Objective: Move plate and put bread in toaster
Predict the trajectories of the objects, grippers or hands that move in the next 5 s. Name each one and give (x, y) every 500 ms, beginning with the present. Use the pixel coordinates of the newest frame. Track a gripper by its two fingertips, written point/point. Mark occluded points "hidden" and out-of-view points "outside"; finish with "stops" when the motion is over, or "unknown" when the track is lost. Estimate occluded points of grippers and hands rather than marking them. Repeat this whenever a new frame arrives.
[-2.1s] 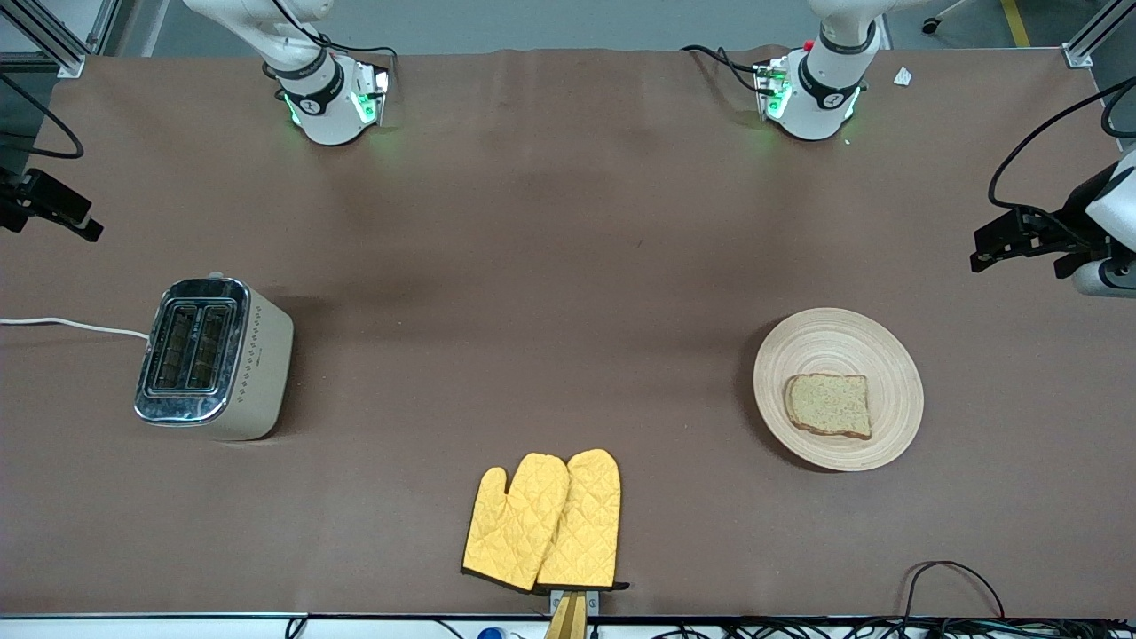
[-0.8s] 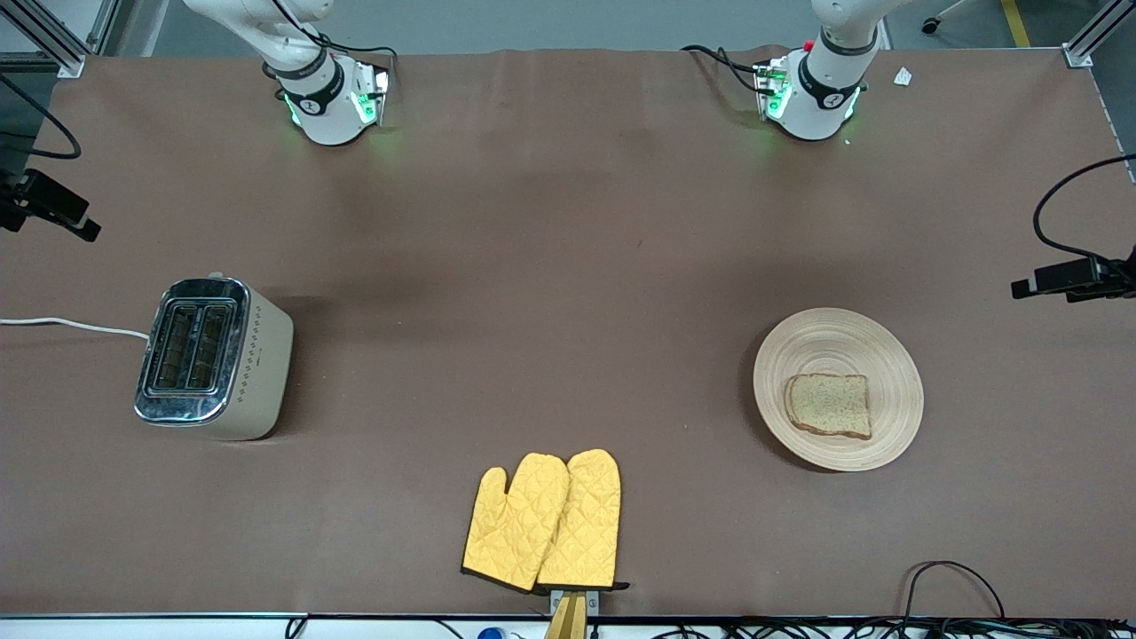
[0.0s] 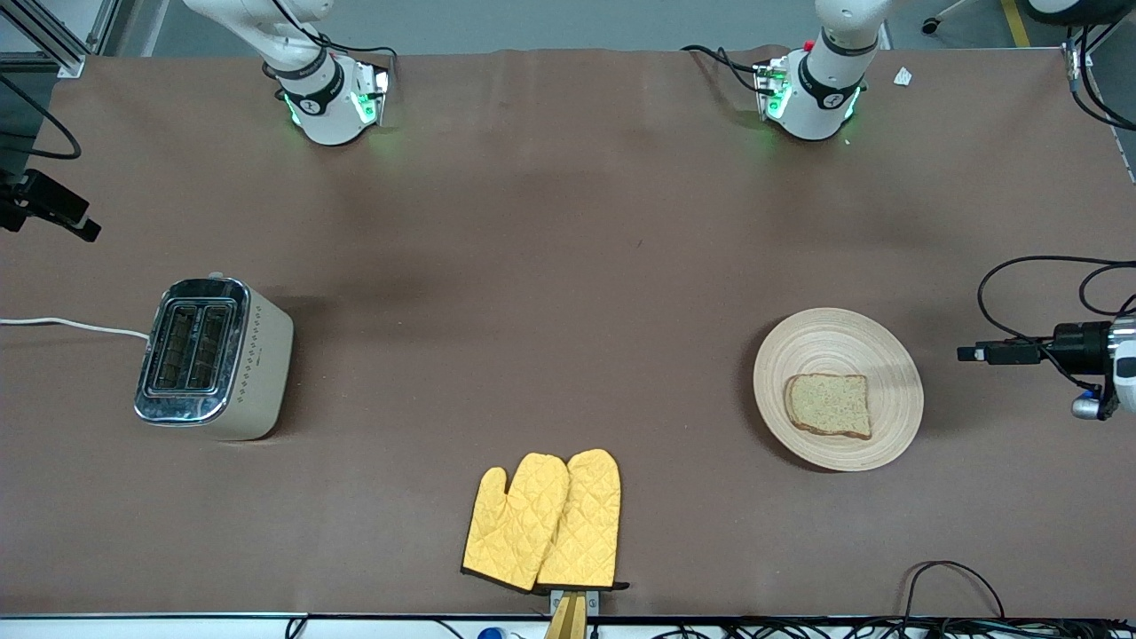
round wooden plate: (838, 389) (838, 389) (838, 389) (838, 389) (838, 389) (837, 389) (832, 388) (827, 387) (813, 385) (780, 377) (739, 372)
slice of bread: (829, 405) (829, 405) (829, 405) (829, 405) (829, 405) (829, 405) (824, 404) (820, 403) (805, 401) (771, 393) (728, 388)
robot's left gripper: (958, 355)/(975, 349) (943, 360)/(957, 354) (928, 365)/(940, 361) (896, 385)/(910, 382) (889, 390)/(901, 388) (889, 385)/(897, 384) (889, 381)/(894, 380) (889, 377)/(891, 377) (877, 370)/(878, 371) (862, 369)/(863, 370) (799, 365)/(800, 366)
robot's right gripper: (24, 225)/(94, 235) (24, 226)/(93, 237) (29, 237)/(99, 246) (32, 234)/(101, 243) (42, 208)/(113, 215) (57, 194)/(126, 199) (44, 222)/(114, 229) (39, 228)/(109, 237) (50, 250)/(116, 259) (51, 249)/(116, 259) (43, 255)/(107, 266)

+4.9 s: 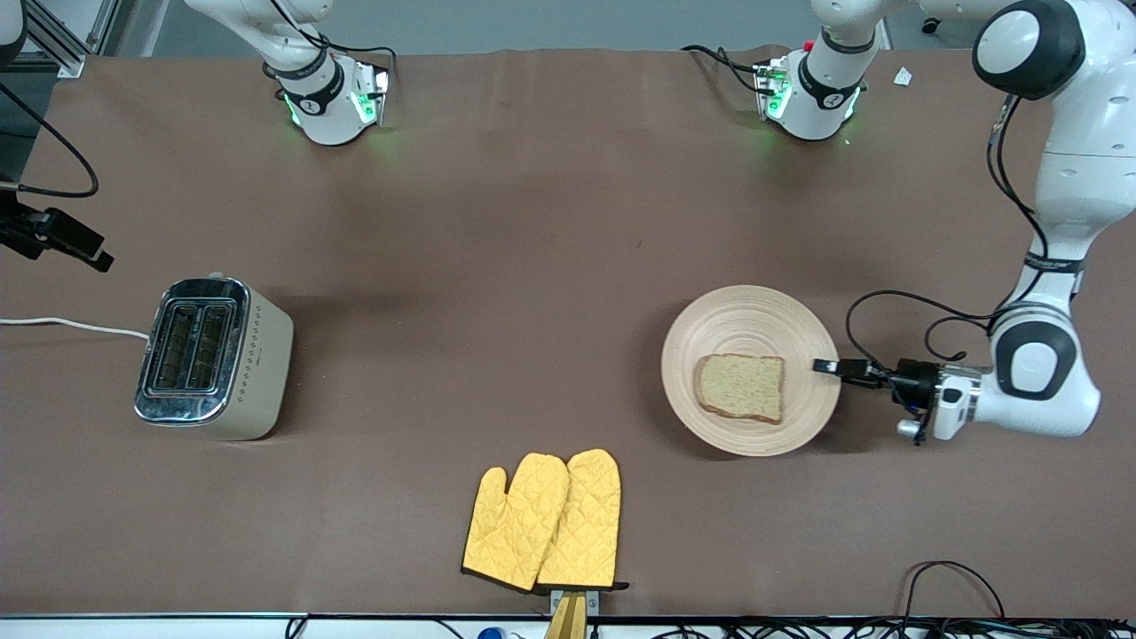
round wooden plate: (751, 371) (656, 376) (563, 372) (519, 372) stops
slice of bread: (740, 387) (646, 392) (556, 389) (513, 386) (507, 388) stops
robot's left gripper: (811, 365)/(812, 366) (721, 372)/(723, 374) (617, 364)/(619, 365) (575, 358)/(578, 359) (569, 361)/(579, 364) (575, 369)/(597, 374) (640, 388)/(665, 393) (765, 407)/(797, 415) (867, 384)/(911, 396) (899, 321)/(953, 325) (864, 268)/(925, 267)
robot's right gripper: (42, 254)/(106, 265) (51, 253)/(115, 265) (52, 253)/(115, 264) (48, 253)/(112, 265) (64, 257)/(128, 267) (248, 315)/(302, 326) (362, 374)/(413, 380) (430, 380)/(476, 383) (452, 386)/(480, 387) (460, 390)/(485, 391) (477, 396)/(478, 396)

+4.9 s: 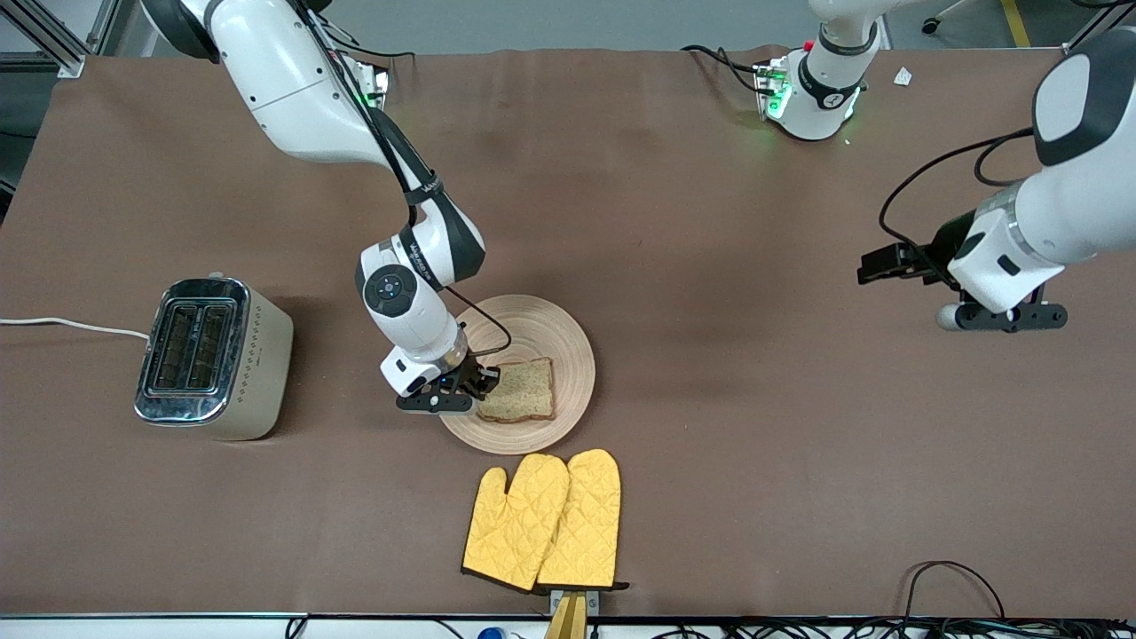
slice of bread: (515, 390) (488, 401) (417, 394) (264, 357) (208, 347) (181, 345) (189, 355) stops
robot's left gripper: (862, 278)/(921, 278) (878, 264)/(940, 262) (902, 261)/(970, 262) (905, 260)/(976, 264) (919, 260)/(991, 263) stops
robot's right gripper: (474, 395)/(482, 395) (473, 399)/(474, 399) (396, 391)/(398, 391) (217, 345)/(220, 345) (126, 327)/(129, 327) (120, 333)/(122, 334) (131, 342)/(134, 342) (144, 347)/(148, 347) (118, 342)/(176, 352) (124, 317)/(195, 334) (85, 259)/(150, 272)

